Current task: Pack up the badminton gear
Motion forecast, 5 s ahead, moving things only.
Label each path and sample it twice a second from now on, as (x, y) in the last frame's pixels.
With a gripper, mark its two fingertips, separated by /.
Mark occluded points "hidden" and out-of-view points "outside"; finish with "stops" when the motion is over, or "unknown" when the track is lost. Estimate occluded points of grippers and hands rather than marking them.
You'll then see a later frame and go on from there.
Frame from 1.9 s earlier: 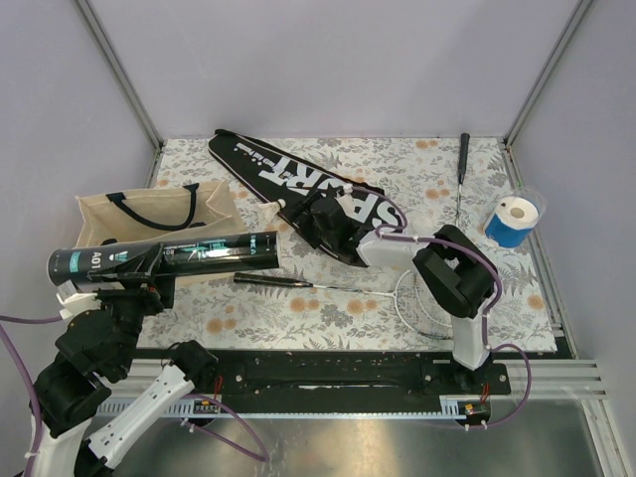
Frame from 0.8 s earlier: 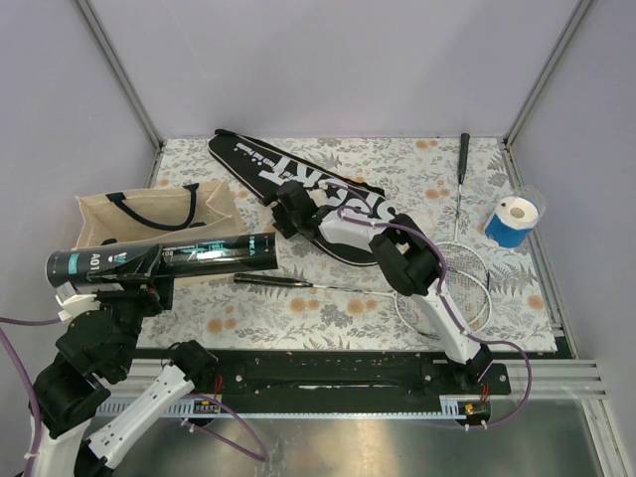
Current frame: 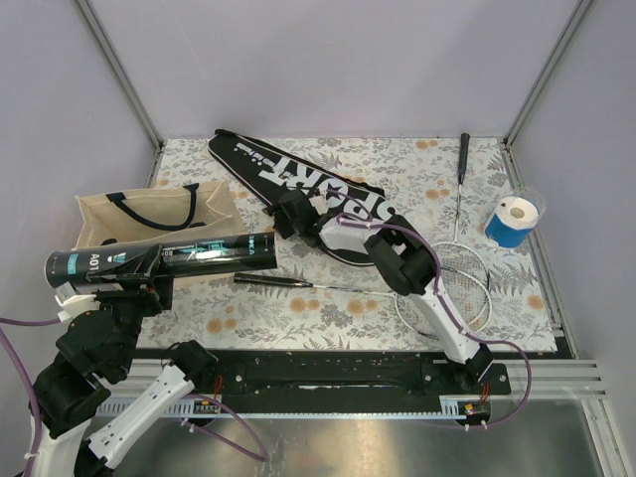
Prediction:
black shuttlecock tube: (161, 259) (165, 260) (191, 265) (199, 266) (201, 266) (201, 266) (203, 263) (215, 262) (215, 262) (207, 259) (212, 262)
white shuttlecock: hidden (309, 212) hidden (351, 271) (352, 273) (353, 271) (348, 261) (333, 267) (317, 263) (305, 255) (310, 261)
robot's left gripper: (170, 265)/(159, 245) (172, 266)/(163, 245) (196, 272)/(193, 250) (203, 275)/(199, 252) (204, 275)/(201, 252) (204, 274)/(200, 252) (205, 271)/(202, 248) (217, 272)/(215, 248) (220, 272)/(218, 248) (210, 269)/(206, 246) (219, 272)/(214, 249)
robot's right gripper: (266, 210)/(274, 223) (302, 217)/(313, 226) (338, 267)/(356, 267) (350, 277)/(375, 276) (349, 275)/(367, 280) (353, 269)/(354, 270) (357, 259)/(357, 259) (349, 265)/(349, 265) (316, 267)/(316, 267) (305, 255)/(305, 255) (319, 263)/(319, 263)

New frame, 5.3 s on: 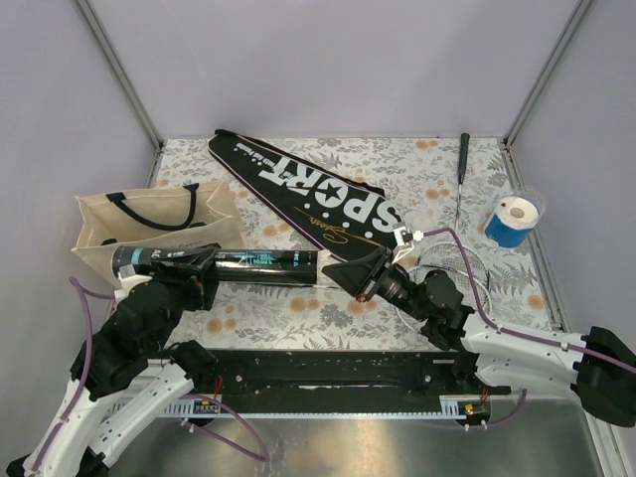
black shuttlecock tube: (215, 265) (216, 265) (218, 265) (220, 264) (220, 265) (217, 267) (213, 269) (212, 270) (210, 269) (201, 266) (185, 267)
robot's left gripper: (219, 273)/(215, 250) (219, 274)/(217, 251) (220, 273)/(217, 249) (224, 273)/(220, 249) (222, 274)/(218, 250) (220, 274)/(217, 251) (214, 275)/(211, 252) (214, 278)/(212, 256) (214, 277)/(212, 256) (205, 273)/(201, 251) (190, 273)/(185, 252)
robot's right gripper: (323, 267)/(323, 267) (308, 267)/(308, 267) (304, 267)/(305, 267) (314, 269)/(314, 267) (355, 262)/(357, 260) (379, 250)/(400, 255) (409, 246)/(427, 253) (411, 210)/(421, 214) (408, 220)/(418, 224) (403, 216)/(416, 218) (409, 226)/(415, 226)

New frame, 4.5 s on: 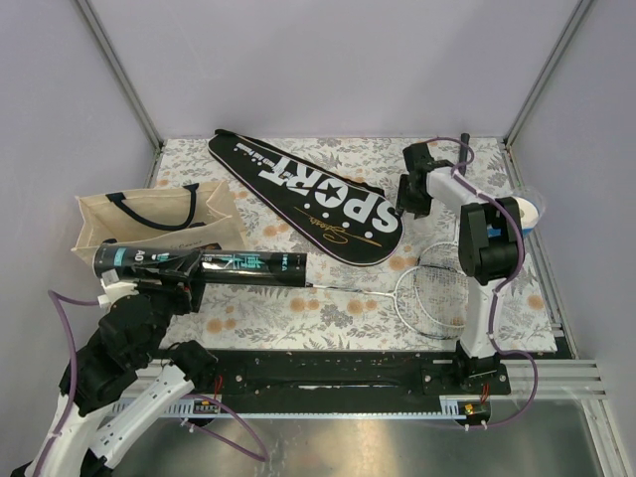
black shuttlecock tube: (200, 265) (184, 267) (183, 269) (174, 270) (158, 271) (144, 276) (135, 278) (127, 278) (119, 278) (124, 275) (130, 271)
robot's left gripper: (205, 272)/(200, 251) (190, 274)/(184, 252) (190, 276)/(184, 255) (183, 274)/(176, 252) (166, 276)/(157, 256) (151, 281)/(140, 261) (144, 281)/(132, 262) (139, 281)/(127, 262) (132, 281)/(119, 262) (135, 279)/(124, 259) (144, 275)/(137, 254)
robot's right gripper: (402, 215)/(416, 217) (409, 226)/(415, 226) (407, 220)/(415, 222) (409, 202)/(416, 209) (415, 217)/(422, 225) (415, 208)/(422, 216) (419, 210)/(423, 219) (410, 197)/(417, 206) (419, 194)/(428, 192) (422, 210)/(430, 203) (423, 219)/(429, 213)

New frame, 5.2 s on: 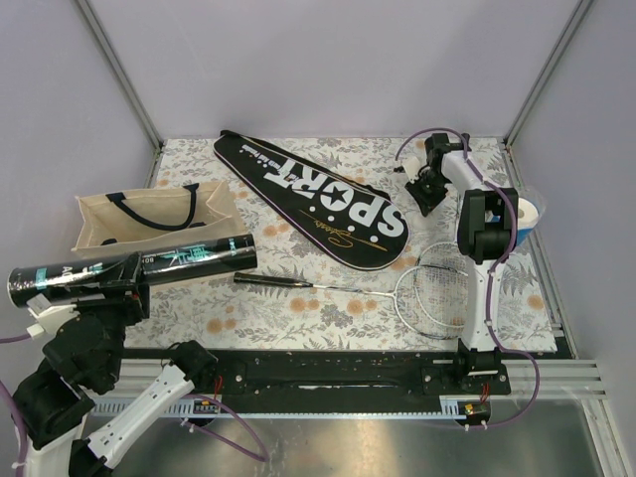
black shuttlecock tube: (133, 269) (148, 267) (170, 266) (190, 264) (195, 266) (201, 267) (203, 267) (204, 267) stops
translucent tube lid: (421, 218) (414, 210) (375, 238) (338, 268) (325, 268) (312, 267) stops
robot's left gripper: (145, 274)/(137, 253) (157, 273)/(153, 251) (179, 274)/(175, 251) (195, 272)/(190, 249) (207, 274)/(202, 251) (207, 275)/(202, 251) (207, 275)/(203, 252) (208, 275)/(205, 252) stops
robot's right gripper: (425, 216)/(427, 213) (423, 206)/(423, 206) (399, 217)/(399, 217) (345, 270)/(345, 270) (326, 262)/(326, 262) (306, 265)/(306, 265) (312, 268)/(312, 268) (311, 268)/(311, 268) (312, 268)/(312, 268) (311, 268)/(312, 268) (312, 264)/(316, 263)

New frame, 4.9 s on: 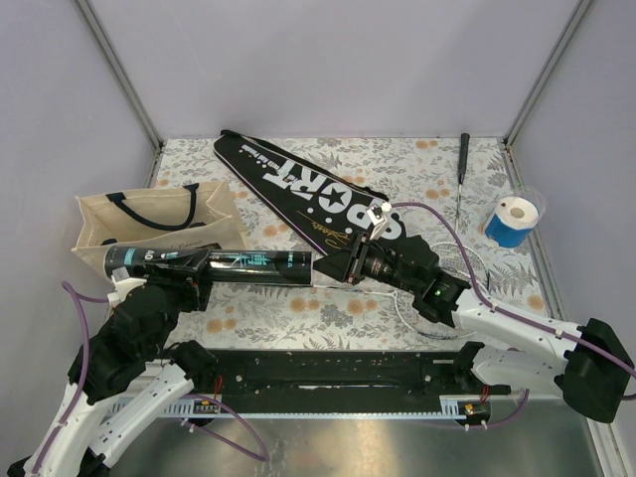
black shuttlecock tube: (209, 265) (206, 264) (207, 261) (203, 261) (208, 264) (210, 268) (209, 271) (234, 262) (269, 245) (367, 181) (417, 165)
translucent tube lid: (312, 268) (310, 263) (310, 262) (307, 260) (312, 273) (313, 295) (310, 319) (320, 326) (336, 324) (390, 268) (423, 222)
robot's left gripper: (213, 273)/(209, 250) (211, 273)/(208, 250) (212, 270)/(209, 248) (210, 271)/(208, 248) (215, 272)/(213, 249) (208, 274)/(210, 254) (211, 276)/(219, 260) (223, 271)/(233, 259) (235, 264)/(249, 254) (240, 257)/(266, 259) (223, 254)/(256, 260)
robot's right gripper: (312, 264)/(316, 263) (307, 265)/(313, 265) (306, 261)/(313, 259) (303, 260)/(308, 262) (319, 267)/(330, 263) (314, 272)/(328, 250) (260, 309)/(272, 287) (258, 318)/(266, 300) (290, 289)/(300, 279) (363, 221)/(386, 217) (408, 189)/(431, 192)

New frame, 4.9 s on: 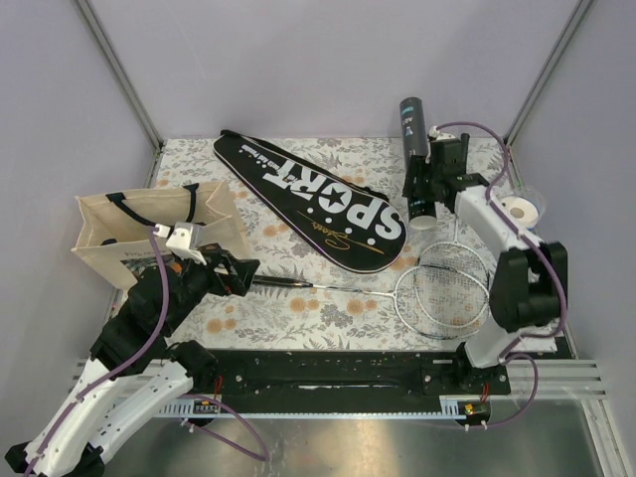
black shuttlecock tube: (417, 164) (417, 169) (417, 175) stops
black SPORT racket cover: (320, 203) (320, 203) (320, 203) (320, 203) (320, 203) (319, 202) (317, 200) (317, 192) (321, 184) (326, 182) (339, 178)
robot's left gripper: (225, 254)/(258, 259) (220, 253)/(253, 260) (227, 254)/(260, 264) (245, 241)/(278, 252) (243, 230)/(279, 239) (235, 235)/(271, 243) (243, 234)/(275, 247) (290, 216)/(310, 244) (336, 220)/(346, 253) (341, 210)/(342, 212) (300, 159)/(302, 162)
robot's right gripper: (405, 191)/(429, 193) (407, 191)/(429, 193) (409, 193)/(435, 195) (407, 192)/(431, 199) (386, 243)/(402, 254) (384, 249)/(401, 260) (388, 255)/(389, 255) (396, 220)/(396, 220) (392, 210)/(392, 210) (396, 194)/(404, 199) (414, 212)/(444, 189)

